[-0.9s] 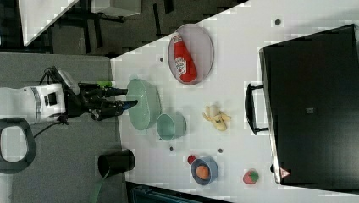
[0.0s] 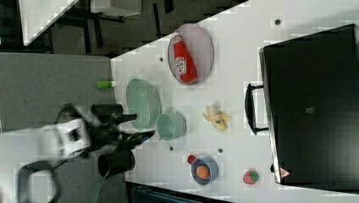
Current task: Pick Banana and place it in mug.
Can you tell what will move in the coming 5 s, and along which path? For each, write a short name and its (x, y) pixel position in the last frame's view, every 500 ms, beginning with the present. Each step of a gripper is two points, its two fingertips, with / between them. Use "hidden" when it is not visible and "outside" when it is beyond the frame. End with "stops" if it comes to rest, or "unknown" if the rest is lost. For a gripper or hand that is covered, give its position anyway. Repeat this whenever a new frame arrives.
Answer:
peeled toy banana: (217, 117) (217, 117) (217, 117) (218, 119) (220, 121) (206, 125) (178, 131) (150, 137) (155, 134) (161, 131) (166, 129)
robot gripper: (137, 117)/(155, 132) (174, 118)/(187, 125) (211, 120)/(218, 118) (219, 120)/(225, 117) (219, 120)/(223, 117) (204, 123)/(208, 121) (177, 129)/(180, 128) (150, 135)/(153, 134) (155, 133)/(158, 132) (162, 131)/(164, 130) (156, 127)/(160, 125)

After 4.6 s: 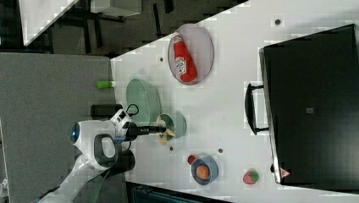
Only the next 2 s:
peeled toy banana: (163, 131) (167, 129) (170, 127) stops
robot gripper: (164, 130)/(166, 130) (153, 126)/(158, 123) (142, 121)/(151, 118) (138, 117)/(153, 126) (135, 114)/(154, 131)

